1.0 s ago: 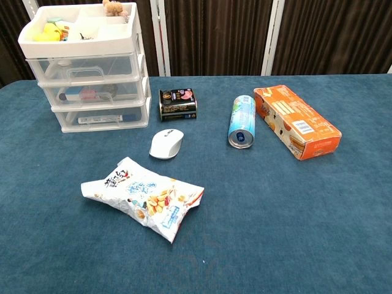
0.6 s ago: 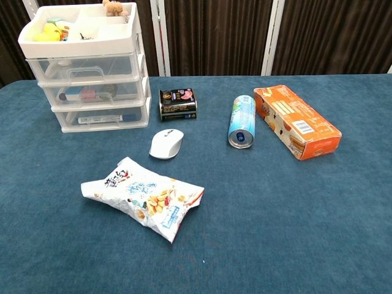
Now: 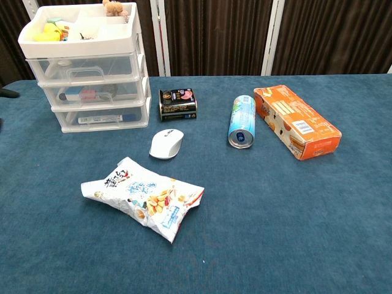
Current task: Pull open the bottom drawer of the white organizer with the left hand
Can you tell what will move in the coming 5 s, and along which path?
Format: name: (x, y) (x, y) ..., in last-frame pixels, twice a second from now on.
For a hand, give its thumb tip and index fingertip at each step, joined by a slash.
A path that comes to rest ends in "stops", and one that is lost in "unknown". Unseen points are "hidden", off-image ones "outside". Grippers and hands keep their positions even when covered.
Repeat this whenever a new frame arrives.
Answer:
clear plastic drawer with small items: (96, 94) (96, 94) (96, 94) (97, 94) (101, 94) (99, 99) (99, 99) (99, 99) (99, 100) (99, 109) (99, 115)
left robot hand: (19, 95)/(1, 123) (88, 105)/(80, 127) (97, 102)/(91, 122) (112, 102)/(106, 119) (123, 105)/(115, 119) (128, 122)/(110, 134) (111, 92)/(92, 114) (97, 87)/(80, 106) (97, 95)/(81, 109) (108, 109)/(92, 116) (111, 117)/(93, 120)

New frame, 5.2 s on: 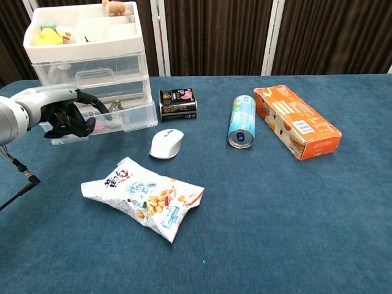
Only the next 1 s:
left robot hand: (111, 118)/(92, 121) (99, 104)/(80, 131) outside

